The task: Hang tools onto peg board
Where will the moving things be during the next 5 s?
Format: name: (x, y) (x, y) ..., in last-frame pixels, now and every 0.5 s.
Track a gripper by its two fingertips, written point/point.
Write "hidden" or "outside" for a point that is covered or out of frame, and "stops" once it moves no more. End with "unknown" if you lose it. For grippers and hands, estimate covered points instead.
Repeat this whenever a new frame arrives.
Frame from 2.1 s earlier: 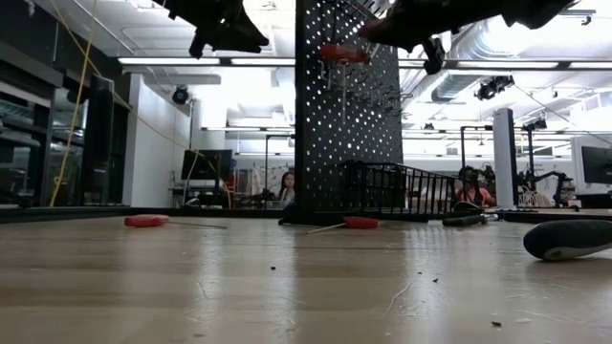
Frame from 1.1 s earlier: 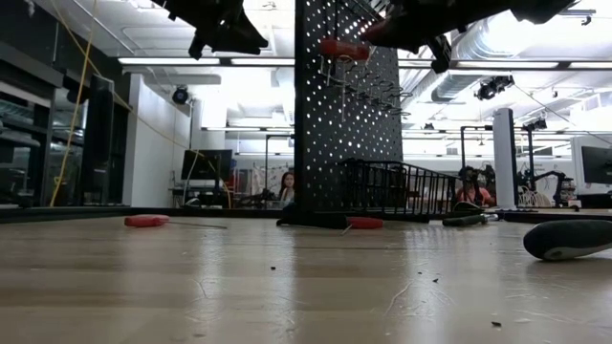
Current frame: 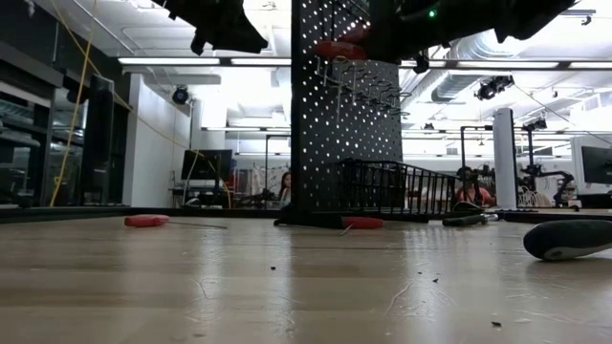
red T-handle hex key: (356, 50) (358, 61) (361, 71) stops
red T-handle hex key: (161, 222) (161, 222) (161, 222) (159, 222) (156, 222) (154, 223) (144, 107) (145, 5) hidden hidden hidden
robot's left gripper: (261, 50)/(265, 47) (261, 51)/(265, 47) (251, 55)/(256, 52) (199, 120)/(203, 115) (184, 190)/(167, 192) (149, 243)/(146, 244) (165, 157)/(165, 157) outside outside outside outside
robot's right gripper: (352, 52)/(352, 52) (350, 57)/(356, 62) (372, 49)/(383, 59) (416, 29)/(425, 40) (422, 36)/(430, 48) (421, 33)/(427, 47) (426, 2)/(428, 22) outside outside outside outside

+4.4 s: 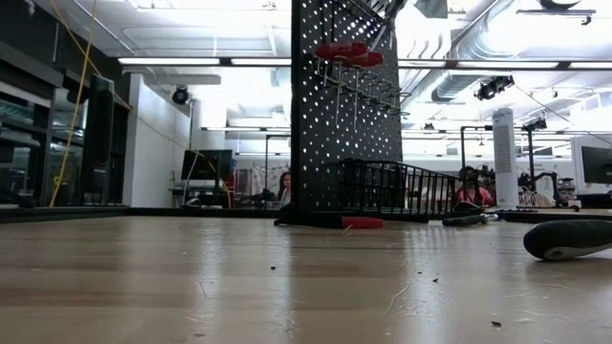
red T-handle hex key: hidden hidden hidden hidden hidden hidden (378, 15) (372, 34) (369, 52) (373, 70) (376, 79)
robot's left gripper: outside outside outside outside (240, 26)/(240, 26) (259, 11)/(259, 11) (258, 31)/(258, 31) (249, 55)/(249, 55) stops
robot's right gripper: outside outside outside outside (399, 28)/(399, 28) (377, 18)/(377, 18) (368, 51)/(368, 51) (364, 64)/(364, 64) (361, 79)/(361, 79) (368, 76)/(378, 81) (394, 61)/(404, 66)

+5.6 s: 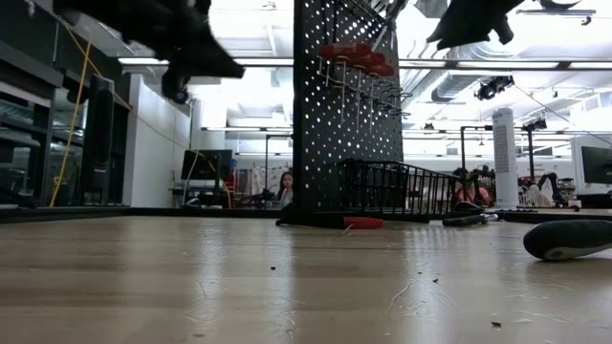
red T-handle hex key: hidden hidden hidden hidden (50, 53) hidden hidden hidden hidden hidden (472, 3)
robot's left gripper: (245, 73)/(245, 73) outside outside outside (83, 48)/(83, 48) outside outside outside outside outside (254, 77)/(254, 77)
robot's right gripper: (428, 41)/(436, 47) (438, 31)/(444, 40) (437, 9)/(441, 23) outside outside outside outside outside outside (428, 6)/(428, 6) (451, 43)/(451, 43)

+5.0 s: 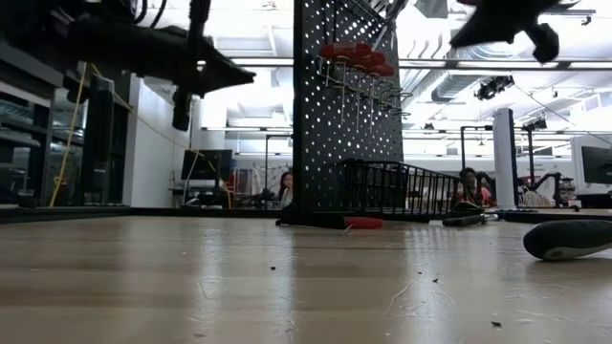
red T-handle hex key: (472, 3) (441, 16) (427, 22) (399, 39) (394, 54) (399, 63) (394, 85) stops
robot's left gripper: (254, 77)/(254, 77) (271, 52)/(271, 52) (268, 91)/(268, 91) (273, 111)/(273, 111) (262, 106)/(262, 106) (263, 106)/(263, 106) (264, 105)/(264, 105) (242, 115)/(242, 115) (242, 159)/(242, 159) (243, 164)/(243, 164) (252, 117)/(252, 117)
robot's right gripper: (451, 43)/(451, 43) (429, 56)/(429, 56) (402, 52)/(402, 52) (380, 71)/(380, 71) (381, 86)/(381, 86) (382, 84)/(386, 89) (394, 84)/(398, 88) (411, 71)/(412, 73) (466, 84)/(469, 93) (543, 188)/(564, 195) (563, 217)/(592, 221)

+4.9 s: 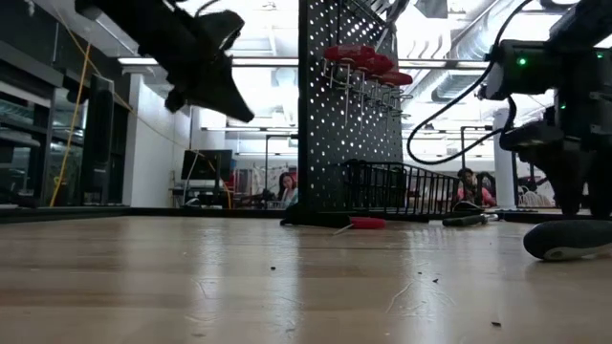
robot's left gripper: (251, 122)/(251, 122) (245, 112)/(245, 112) (239, 87)/(239, 87) outside outside outside outside outside outside outside outside
robot's right gripper: (571, 217)/(600, 222) (573, 218)/(599, 222) (608, 248)/outside (578, 171)/(579, 171) outside outside outside outside outside outside outside

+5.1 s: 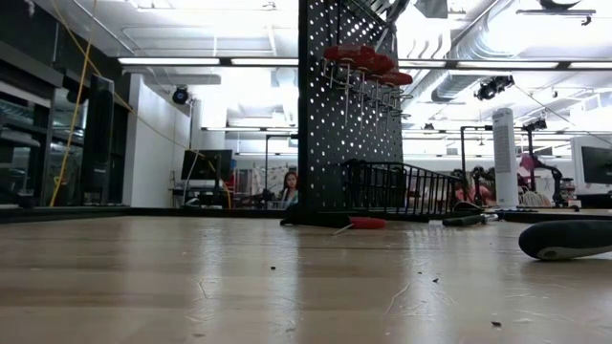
robot's right gripper: outside outside outside outside outside outside outside (477, 4)/(477, 4) (442, 25)/(442, 25) outside outside

